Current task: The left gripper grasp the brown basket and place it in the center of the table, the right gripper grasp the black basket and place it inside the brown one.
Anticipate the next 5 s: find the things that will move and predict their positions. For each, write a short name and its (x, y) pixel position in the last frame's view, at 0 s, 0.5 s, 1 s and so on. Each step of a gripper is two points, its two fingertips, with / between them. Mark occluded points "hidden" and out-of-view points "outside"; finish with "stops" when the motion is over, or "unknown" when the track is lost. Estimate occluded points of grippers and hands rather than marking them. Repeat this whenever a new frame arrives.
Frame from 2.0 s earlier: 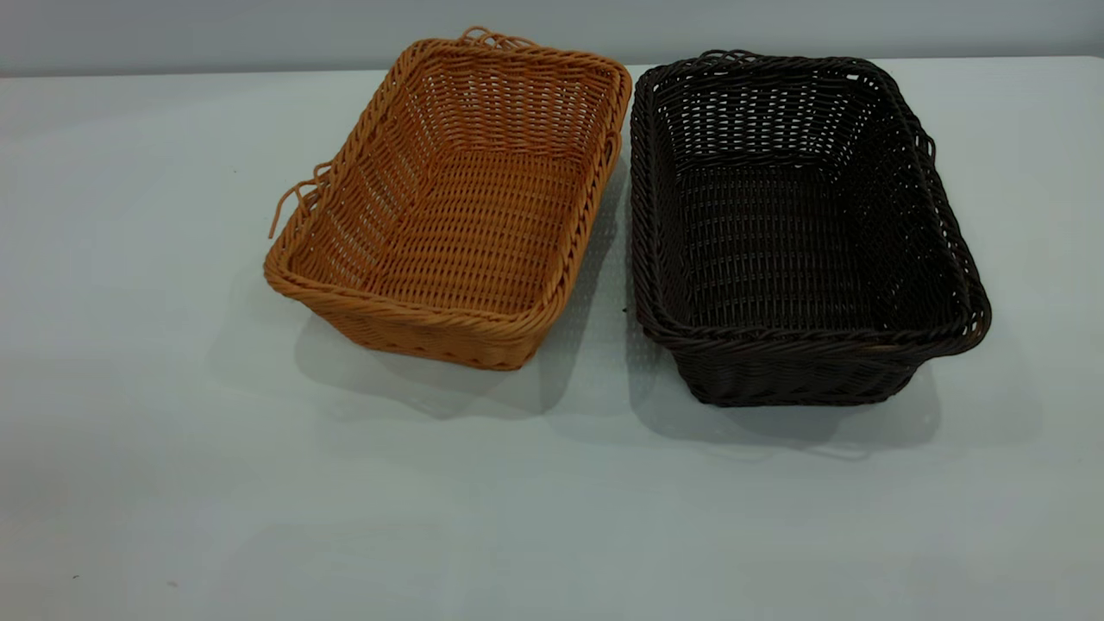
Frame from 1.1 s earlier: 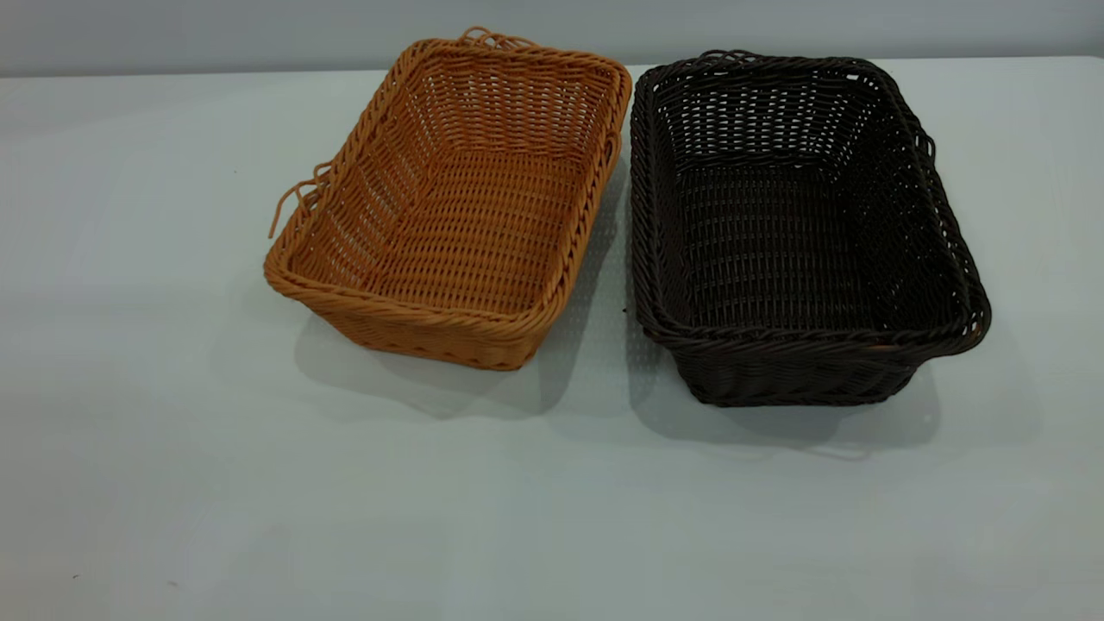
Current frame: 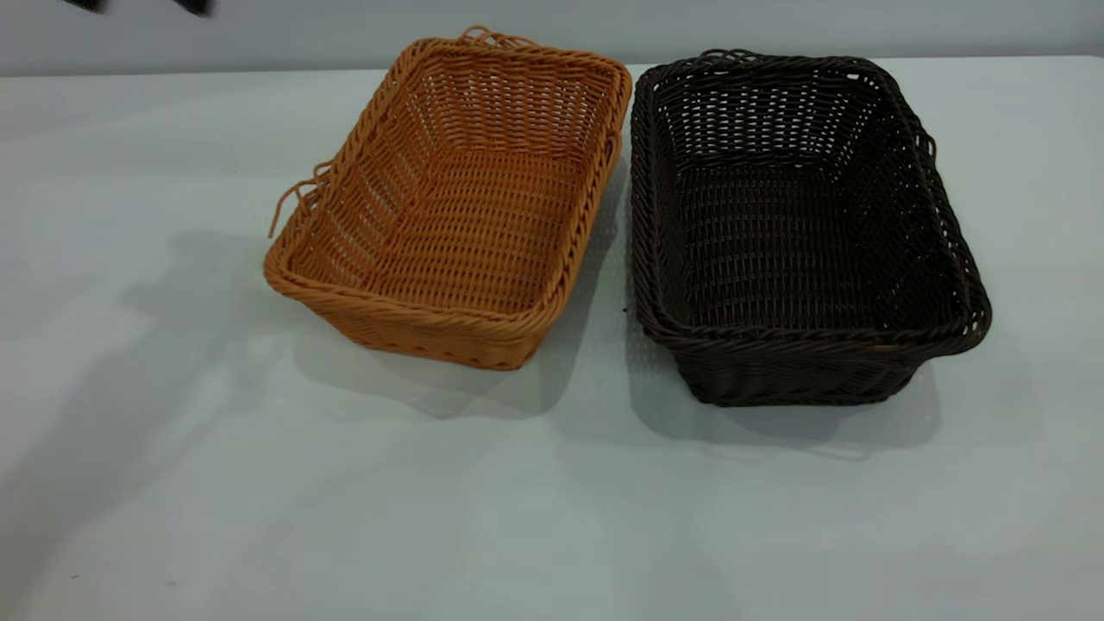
brown wicker basket: (455, 207) (458, 206) (460, 205) (437, 118) (422, 93) (391, 72) (443, 173) (502, 279) (535, 340) stops
black wicker basket: (800, 229) (803, 230) (805, 231) (806, 231) (800, 217) (853, 220) (928, 167) (955, 125) (940, 117) (874, 81) (639, 133)
robot's left gripper: outside/(212, 5) (327, 122)/(389, 131) (379, 203)/(402, 207) (372, 56)/(382, 58) (357, 14)/(367, 16) outside (396, 28)/(403, 34) (539, 213)/(539, 222) (569, 211)/(574, 251) outside outside
robot's right gripper: outside outside (1098, 119)/outside (809, 298)/(878, 368) (766, 332)/(820, 394) (977, 314)/(987, 323) outside outside outside outside (830, 114)/(839, 123)

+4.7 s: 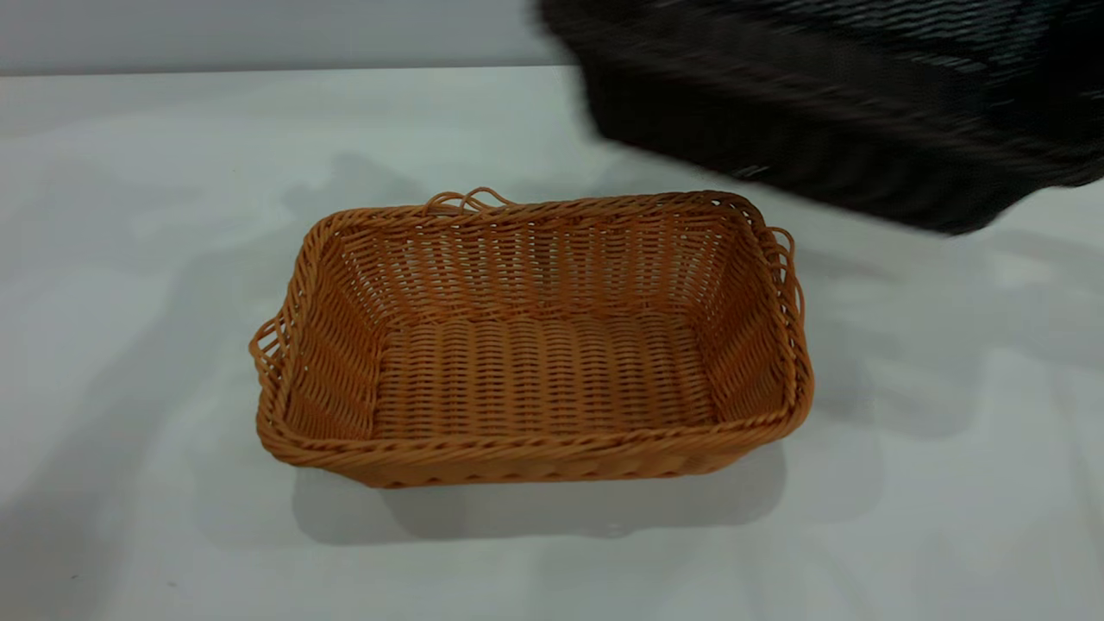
black wicker basket: (845, 66) (477, 187) (471, 241) (498, 257) (517, 292) stops
robot's right gripper: (1038, 66)/(1046, 76) (733, 148)/(744, 156) (707, 213)/(719, 219) (733, 221)/(744, 227) (720, 253)/(751, 269) outside/(897, 44) outside outside outside outside outside

